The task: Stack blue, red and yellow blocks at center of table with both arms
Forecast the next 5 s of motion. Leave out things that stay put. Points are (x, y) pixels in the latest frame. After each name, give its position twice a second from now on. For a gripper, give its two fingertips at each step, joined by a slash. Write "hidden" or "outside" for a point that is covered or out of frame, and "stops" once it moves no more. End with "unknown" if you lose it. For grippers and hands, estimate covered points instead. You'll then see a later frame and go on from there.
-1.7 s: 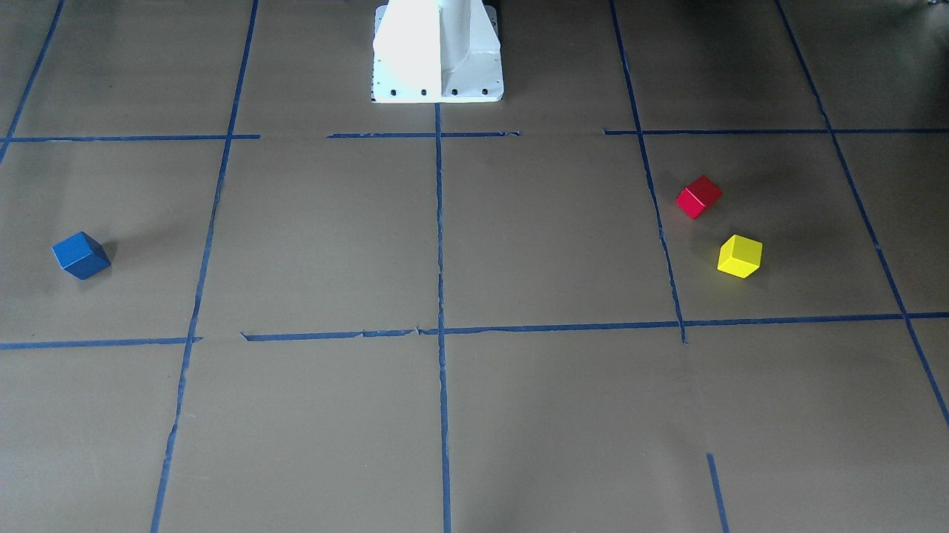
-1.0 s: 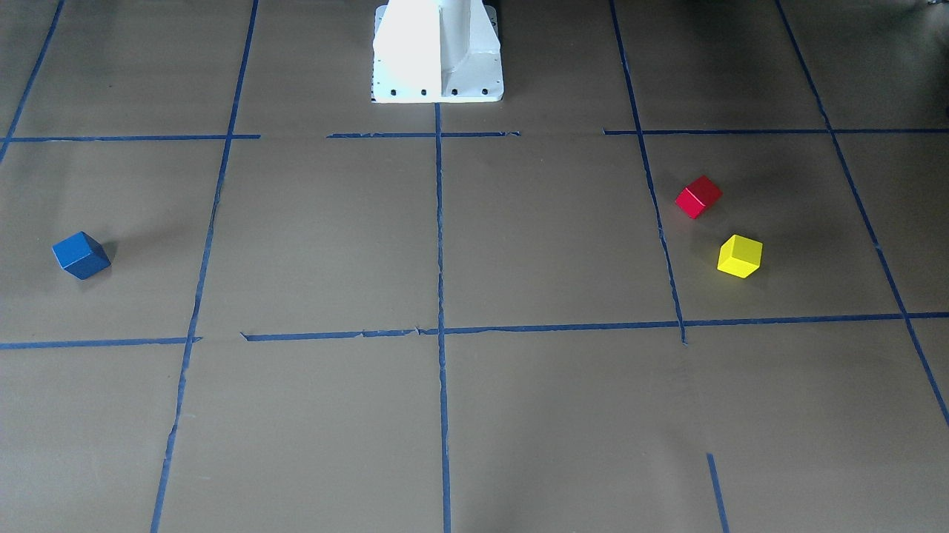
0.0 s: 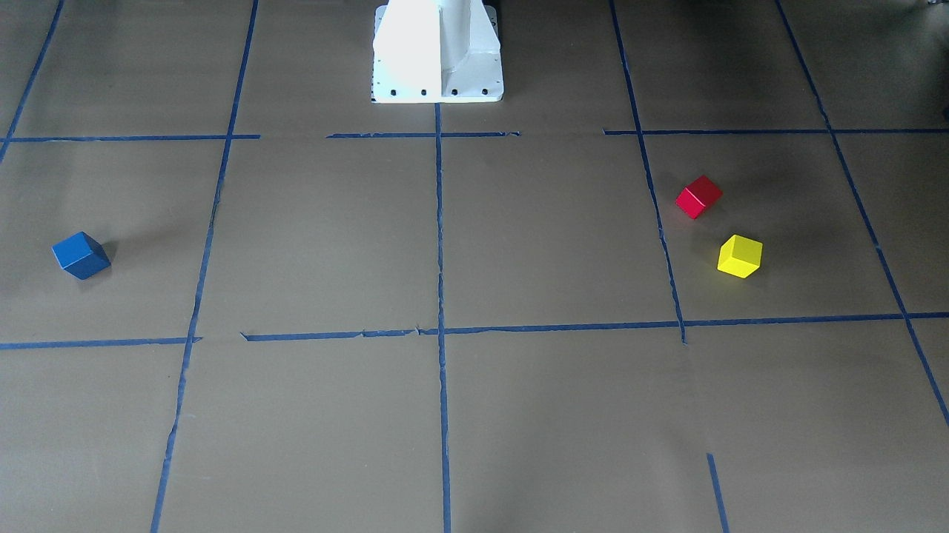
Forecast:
blue block: (82, 255) (82, 255) (82, 255) (82, 255) (82, 255) (83, 255) (128, 253) (258, 242) (363, 235) (421, 233) (440, 232)
robot's right gripper: outside outside (47, 210)/outside (90, 222)/(37, 253) (93, 238)/(40, 267) (105, 239)/(54, 267) (108, 244)/(78, 261) (236, 241)/(205, 253) (402, 232)/(372, 236) (455, 234)/(426, 232) (453, 235)/(424, 233)

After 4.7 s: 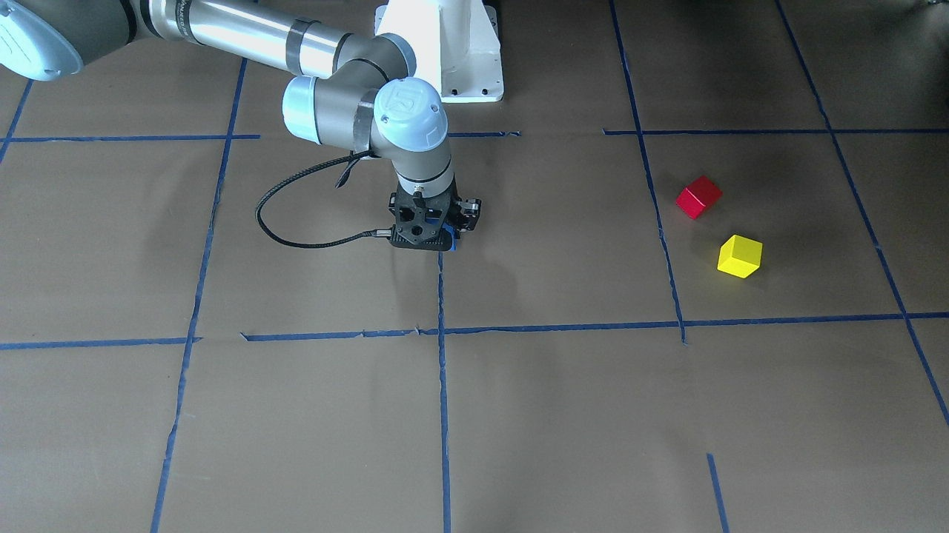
robot's left gripper: outside outside outside outside/(908, 116) (818, 164)/(767, 145) (742, 190)/(696, 163) (728, 216)/(690, 184) (720, 215)/(684, 183) (713, 212)/(679, 179) (712, 214)/(680, 184) (710, 212)/(683, 189)
robot's right gripper: (455, 234)/(426, 232) (452, 235)/(423, 233) (457, 232)/(418, 233) (422, 223)/(368, 227) (273, 203)/(217, 212) (243, 200)/(187, 210) stops

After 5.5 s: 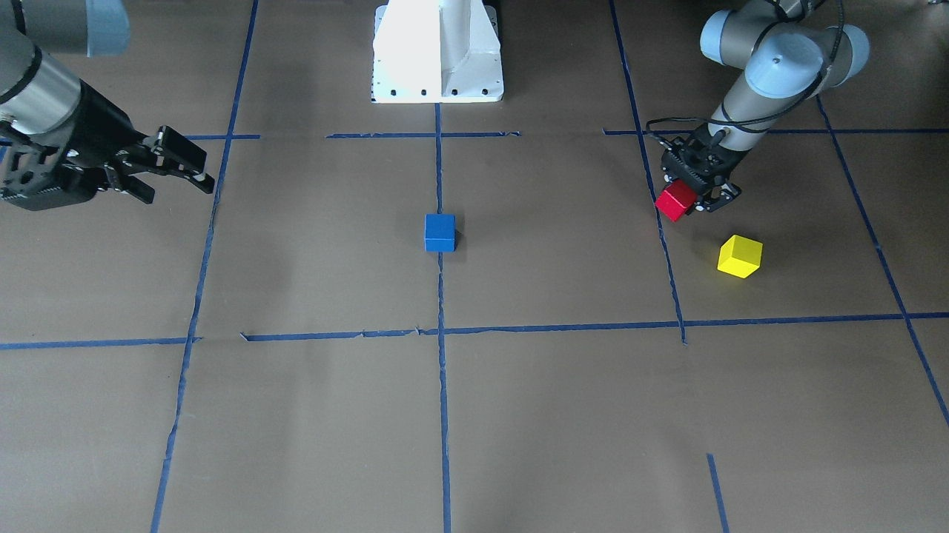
red block: (678, 200) (578, 195) (517, 199) (477, 206) (437, 213) (438, 214) stops
robot's left gripper: (687, 212)/(666, 193) (602, 211)/(575, 195) (492, 198)/(462, 188) (465, 209)/(435, 204) (453, 217)/(423, 215) (455, 220)/(425, 218) (455, 219)/(425, 218) (453, 222)/(423, 221) (455, 225)/(425, 224) (459, 224)/(419, 222) (462, 205)/(409, 200)
robot's right gripper: (211, 189)/(155, 198) (141, 184)/(84, 193) (100, 184)/(42, 192) stops

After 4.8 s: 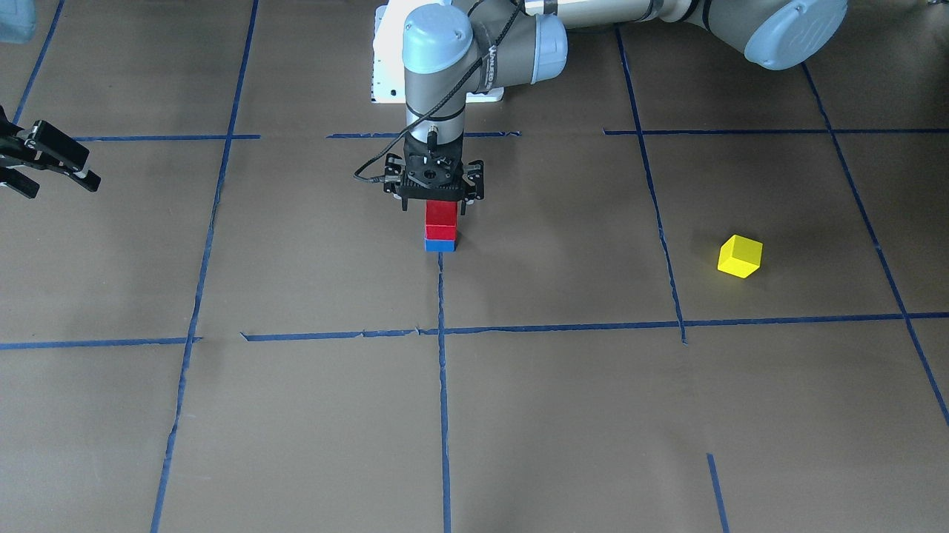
yellow block: (740, 256) (740, 256) (740, 256) (740, 256) (740, 256) (740, 257) (742, 258) (743, 259) (635, 220) (527, 182) (469, 181)
robot's left gripper: (461, 214)/(408, 210) (520, 194)/(463, 186) (691, 222)/(631, 210) (781, 254)/(727, 239) (779, 254)/(729, 243) (775, 255)/(726, 247) (765, 262)/(718, 252) (756, 270)/(722, 262) (686, 248)/(656, 241) (537, 185)/(504, 180) (475, 195)/(442, 193)

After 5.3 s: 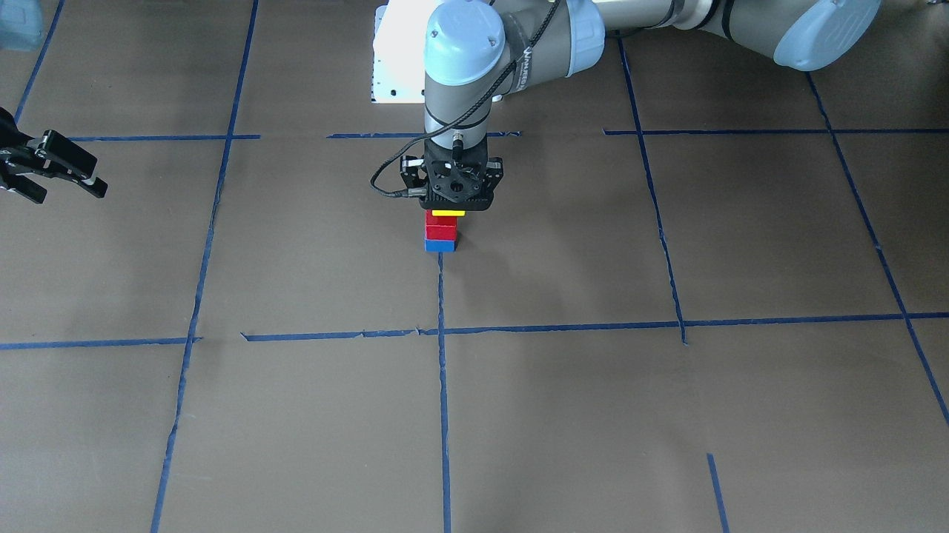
robot's left gripper: (464, 206)/(431, 206) (460, 212)/(427, 213) (458, 213)/(426, 214) (457, 213)/(424, 214) (455, 212)/(423, 213) (461, 204)/(405, 203) (490, 192)/(429, 187) (657, 180)/(596, 165) (877, 186)/(813, 165) outside outside
robot's right gripper: (103, 192)/(46, 197) (102, 192)/(45, 197) (102, 193)/(45, 198) (102, 193)/(45, 198) (102, 193)/(45, 198) (102, 193)/(45, 198) (98, 193)/(41, 198) (41, 196)/outside outside outside outside

